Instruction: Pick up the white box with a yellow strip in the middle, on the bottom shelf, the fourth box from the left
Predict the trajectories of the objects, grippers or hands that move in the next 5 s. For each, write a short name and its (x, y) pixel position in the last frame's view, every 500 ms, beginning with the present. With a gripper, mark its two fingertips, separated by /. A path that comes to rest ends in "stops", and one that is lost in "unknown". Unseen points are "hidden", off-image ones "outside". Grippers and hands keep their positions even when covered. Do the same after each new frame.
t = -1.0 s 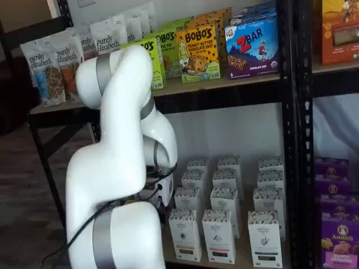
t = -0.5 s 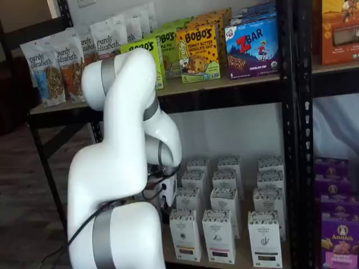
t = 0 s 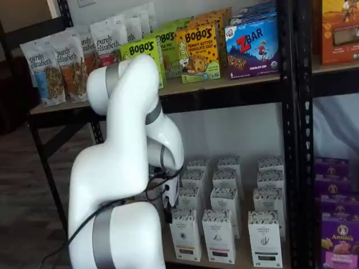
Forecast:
gripper: (169, 217)/(175, 201) (173, 216)/(178, 200) (175, 215)/(180, 200) (179, 216)/(184, 200) (181, 217)/(186, 202) (181, 221)/(186, 205) (182, 223)/(187, 208) (182, 224)/(187, 208) (183, 223)/(186, 211) stops

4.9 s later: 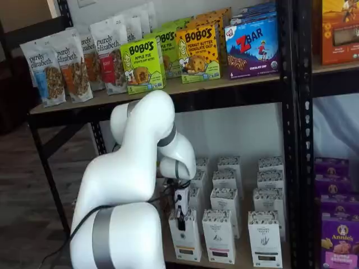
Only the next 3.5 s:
white box with yellow strip: (186, 235) (186, 235) (184, 236) (182, 241) (179, 246) (177, 252) (174, 257) (171, 259)
gripper: (182, 223)/(186, 211) (182, 222)/(185, 213) (181, 223)/(184, 214) (178, 228)/(181, 219) (176, 231)/(179, 222) (174, 235)/(177, 224) (171, 239)/(174, 228) (165, 239)/(169, 227)

